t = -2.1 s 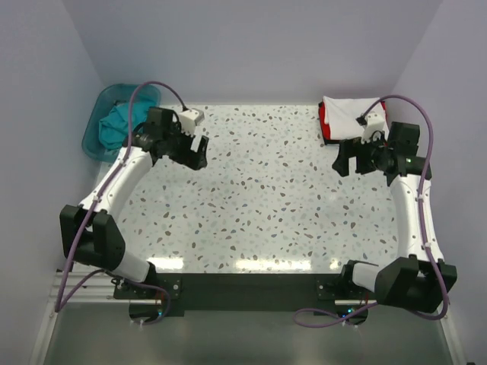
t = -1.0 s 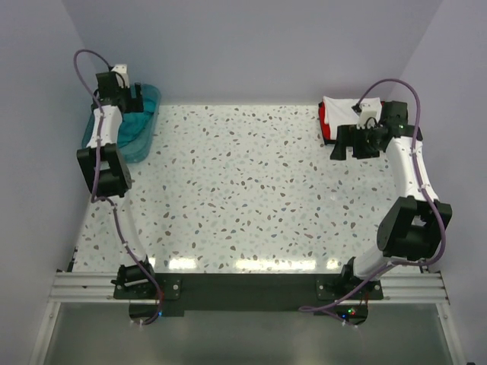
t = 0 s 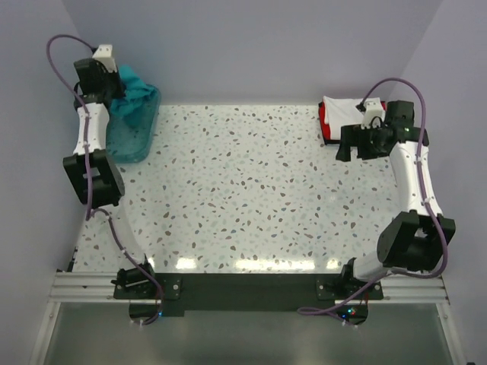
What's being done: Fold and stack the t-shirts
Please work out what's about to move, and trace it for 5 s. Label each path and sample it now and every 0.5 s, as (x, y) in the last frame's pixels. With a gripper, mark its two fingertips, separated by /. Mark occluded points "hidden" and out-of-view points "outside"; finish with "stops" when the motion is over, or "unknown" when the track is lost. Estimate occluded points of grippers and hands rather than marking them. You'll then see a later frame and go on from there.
teal t-shirt: (132, 96) (199, 55) (219, 114) (230, 161) (237, 191) (237, 193) (246, 195) (256, 198) (259, 201) (259, 202) (258, 193)
robot's left gripper: (124, 86)/(124, 86) (179, 55)/(181, 56) (169, 146)/(183, 155) (192, 169)/(200, 177) (196, 192)/(206, 194) (206, 195)/(209, 194) (196, 180)/(196, 180) (186, 180)/(192, 184) (185, 179)/(193, 185) (188, 186)/(198, 190) (202, 189)/(202, 189)
robot's right gripper: (337, 157)/(361, 154) (337, 163)/(362, 158) (326, 170)/(348, 164) (275, 191)/(286, 182) (240, 189)/(248, 178) (252, 195)/(253, 194) (305, 171)/(305, 171) (317, 208)/(324, 200) (295, 164)/(304, 155) (283, 167)/(289, 156) (291, 170)/(291, 170)

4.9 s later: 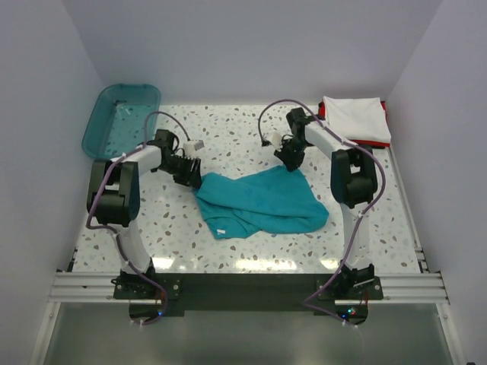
teal t-shirt: (259, 202) (255, 167) (242, 104) (204, 148) (203, 149) (203, 149) (214, 159) (245, 184) (253, 190) stops
robot's left gripper: (198, 188)/(204, 189) (192, 133)/(192, 133) (168, 76)/(169, 76) (168, 190)/(178, 215) (161, 186)/(177, 200) (152, 189)/(170, 197) (158, 206)/(165, 211) (167, 229)/(167, 232) (183, 176)/(189, 181) (199, 149)/(209, 154) (191, 169)/(201, 175)
robot's right gripper: (289, 170)/(289, 170) (314, 135)/(314, 135) (342, 63)/(342, 63) (326, 175)/(338, 156) (261, 172)/(264, 162) (246, 177)/(248, 169) (272, 184)/(272, 184) (306, 219)/(307, 215) (297, 181)/(300, 176) (302, 138)/(309, 132) (302, 146)/(308, 139)

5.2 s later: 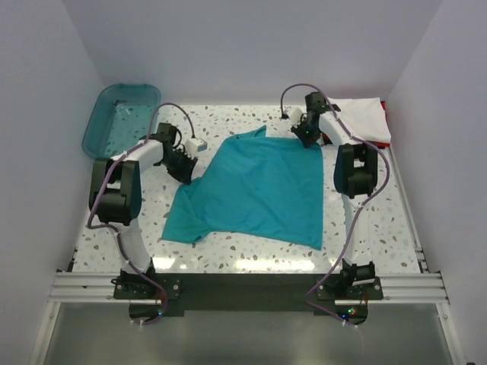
teal t-shirt: (253, 191) (247, 219) (247, 221) (247, 221) (247, 221) (248, 222) stops
robot's left gripper: (188, 182)/(190, 184) (175, 181)/(182, 190) (258, 138)/(266, 148) (268, 148)/(275, 157) (267, 158)/(267, 158) (188, 120)/(188, 120) (206, 134)/(206, 134) (235, 203)/(237, 213) (247, 177)/(240, 186) (244, 211)/(233, 216) (244, 215)/(236, 218)
robot's right gripper: (306, 147)/(306, 146) (315, 190)/(315, 190) (314, 196)/(314, 196) (313, 196)/(313, 196) (314, 196)/(314, 196) (312, 190)/(312, 190) (317, 185)/(317, 185) (329, 186)/(329, 186) (328, 186)/(328, 186) (324, 192)/(324, 192) (324, 195)/(324, 195)

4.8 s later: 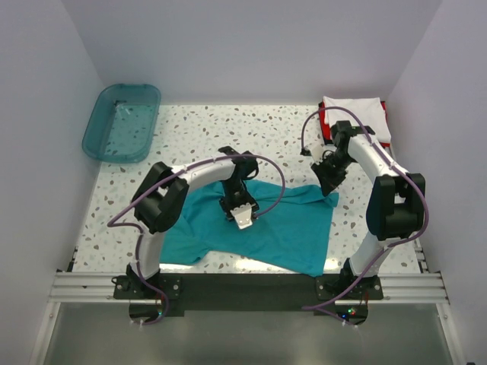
teal t-shirt: (251, 224) (252, 224) (249, 214) (245, 205) (246, 206) (247, 207) (247, 207) (246, 204) (246, 163) (239, 128) (230, 140)
robot's left gripper: (247, 213)/(233, 219) (241, 216)/(241, 216) (224, 172)/(223, 172) (220, 177)/(220, 177) (217, 171)/(217, 171) (221, 170)/(211, 184) (220, 173)/(210, 187) (226, 170)/(226, 170) (181, 91)/(181, 91) (118, 65)/(118, 65) (35, 65)/(35, 65)
robot's right gripper: (324, 195)/(324, 195) (324, 196)/(324, 196) (325, 197)/(325, 197) (325, 190)/(325, 190) (326, 191)/(326, 191) (326, 190)/(326, 190) (326, 190)/(326, 190) (326, 190)/(326, 190) (332, 131)/(332, 131) (348, 80)/(348, 80) (395, 66)/(395, 66)

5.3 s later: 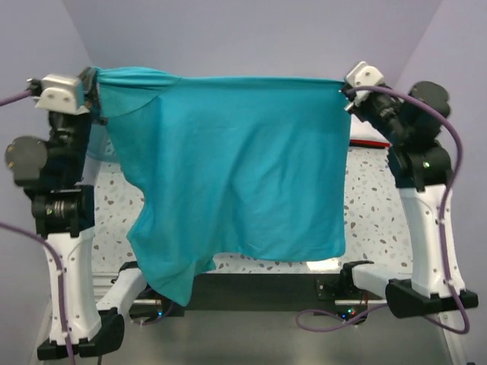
teal t-shirt: (228, 171) (242, 199) (245, 207) (242, 205) (238, 201) (236, 199) stops
robot's left gripper: (91, 67)/(91, 67) (172, 110)/(179, 112) (167, 109)/(185, 116) (170, 192)/(180, 197) (164, 184)/(172, 187) (169, 175)/(177, 182) (179, 109)/(192, 119) (182, 113)/(196, 121) (184, 116)/(196, 123) (190, 121)/(192, 122) (190, 114)/(190, 114)
robot's right gripper: (347, 81)/(347, 81) (305, 132)/(311, 123) (310, 136)/(322, 120) (320, 197)/(324, 191) (320, 222)/(323, 217) (309, 217)/(312, 211) (305, 142)/(313, 135) (305, 146)/(314, 138) (306, 151)/(311, 146) (309, 149)/(310, 148) (311, 148)/(311, 148)

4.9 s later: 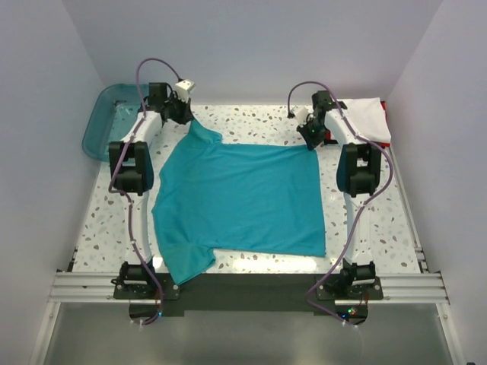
teal t-shirt: (236, 198) (235, 195) (236, 204) (237, 212) (238, 213) stops
robot's left gripper: (193, 117)/(193, 117) (184, 109)/(184, 109) (178, 130)/(178, 130) (173, 172)/(173, 172) (170, 171)/(170, 171) (170, 183)/(170, 183) (181, 175)/(185, 184) (201, 185)/(205, 191) (210, 206)/(210, 211) (183, 157)/(188, 162) (177, 168)/(183, 172)
robot's right gripper: (310, 148)/(310, 148) (312, 143)/(312, 143) (316, 157)/(316, 157) (318, 174)/(318, 174) (317, 171)/(317, 171) (317, 189)/(317, 189) (313, 185)/(316, 179) (312, 186)/(315, 181) (314, 186)/(317, 181) (309, 176)/(313, 173) (315, 198)/(318, 194)

